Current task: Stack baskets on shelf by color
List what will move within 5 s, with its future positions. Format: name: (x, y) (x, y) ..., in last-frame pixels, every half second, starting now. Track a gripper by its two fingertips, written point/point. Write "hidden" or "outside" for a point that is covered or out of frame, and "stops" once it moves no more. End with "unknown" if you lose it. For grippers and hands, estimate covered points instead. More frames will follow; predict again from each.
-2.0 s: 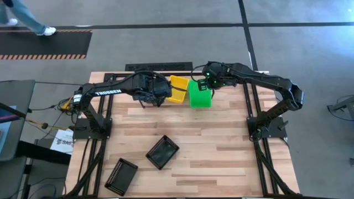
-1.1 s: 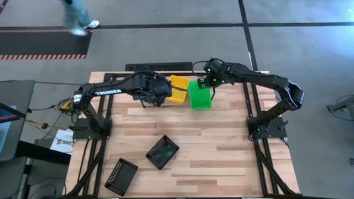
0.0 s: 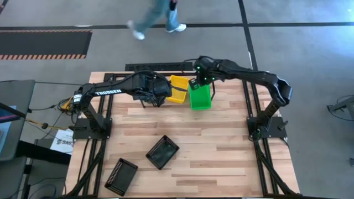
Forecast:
robot's left gripper: (151, 79)/(156, 89) (151, 79)/(156, 89) (151, 79)/(156, 89) (151, 79)/(156, 89) (151, 80)/(156, 90) (151, 80)/(156, 90) (144, 77)/(149, 87) (121, 70)/(131, 78) (114, 73)/(124, 80) stops
robot's right gripper: (197, 82)/(198, 81) (198, 81)/(199, 81) (201, 106)/(201, 106) (201, 117)/(201, 117) (198, 111)/(198, 111) (195, 104)/(195, 104) (180, 102)/(180, 102) (175, 98)/(175, 98) (176, 99)/(176, 99) (176, 101)/(176, 101) (176, 102)/(176, 102)

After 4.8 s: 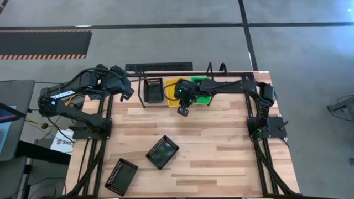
black plastic basket: (163, 152) (163, 152) (163, 152) (163, 152) (163, 152) (163, 152) (163, 152) (166, 155) (169, 158) stops
robot's left gripper: (116, 74)/(126, 81) (116, 75)/(126, 82) (119, 89)/(129, 94) (141, 108)/(149, 113) (146, 130)/(154, 136) (155, 140)/(163, 146) (156, 138)/(164, 143) (161, 143)/(168, 148) (160, 142)/(166, 149) (159, 145)/(164, 152) (158, 149)/(164, 156)
robot's right gripper: (179, 105)/(179, 105) (173, 97)/(173, 97) (197, 78)/(197, 78) (223, 66)/(223, 66) (220, 69)/(220, 69) stops

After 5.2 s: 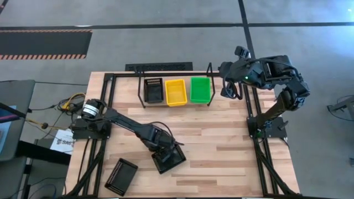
black plastic basket: (169, 158) (165, 137) (161, 116) (159, 104) (158, 97) (157, 91) stops
robot's left gripper: (155, 149)/(161, 156) (158, 148)/(158, 148) (159, 130)/(159, 130) (140, 98)/(140, 98) (152, 90)/(152, 90) (148, 95)/(148, 95) (147, 91)/(147, 91) (145, 96)/(145, 96) (148, 96)/(148, 96) (147, 95)/(147, 95) (145, 95)/(148, 95)
robot's right gripper: (218, 69)/(219, 69) (218, 69)/(219, 69) (219, 67)/(219, 67) (227, 52)/(227, 52) (230, 49)/(230, 49) stops

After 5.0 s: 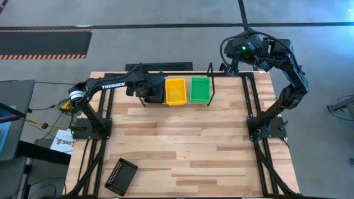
robot's left gripper: (145, 95)/(148, 95) (151, 85)/(156, 86) (148, 92)/(153, 94) (143, 114)/(148, 117) (121, 136)/(126, 139) (108, 157)/(113, 159) (108, 166)/(113, 168) (113, 167)/(119, 169) (114, 170)/(120, 171) (118, 165)/(123, 166) (118, 167)/(123, 169)
robot's right gripper: (229, 50)/(229, 50) (228, 51)/(228, 51) (228, 52)/(228, 51) (228, 51)/(228, 51) (228, 52)/(228, 51) (227, 52)/(227, 52) (220, 55)/(220, 55) stops

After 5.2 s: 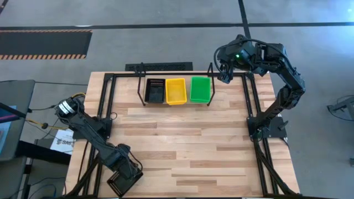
black plastic basket: (125, 179) (125, 179) (125, 179) (128, 178) (145, 168) (155, 125) (155, 92) (155, 88) stops
robot's left gripper: (118, 165)/(123, 167) (120, 166)/(125, 168) (123, 167)/(127, 170) (124, 167)/(128, 169) (141, 160)/(141, 160) (147, 104)/(147, 104) (148, 84)/(148, 84) stops

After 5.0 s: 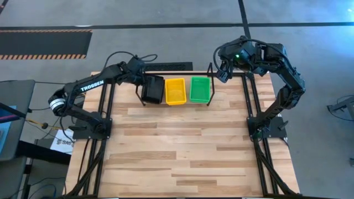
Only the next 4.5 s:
robot's left gripper: (147, 81)/(147, 81) (148, 81)/(148, 81) (146, 82)/(146, 82) (145, 82)/(147, 83) (155, 78)/(158, 79) (153, 81)/(156, 83) (128, 92)/(128, 92) (122, 93)/(122, 93) (133, 97)/(133, 97) (139, 99)/(139, 99)
robot's right gripper: (220, 57)/(220, 57) (220, 57)/(220, 57) (222, 56)/(222, 56) (222, 57)/(222, 57) (222, 57)/(222, 57) (215, 61)/(216, 61) (202, 75)/(203, 75) (217, 95)/(217, 95) (215, 118)/(215, 118) (199, 120)/(199, 120)

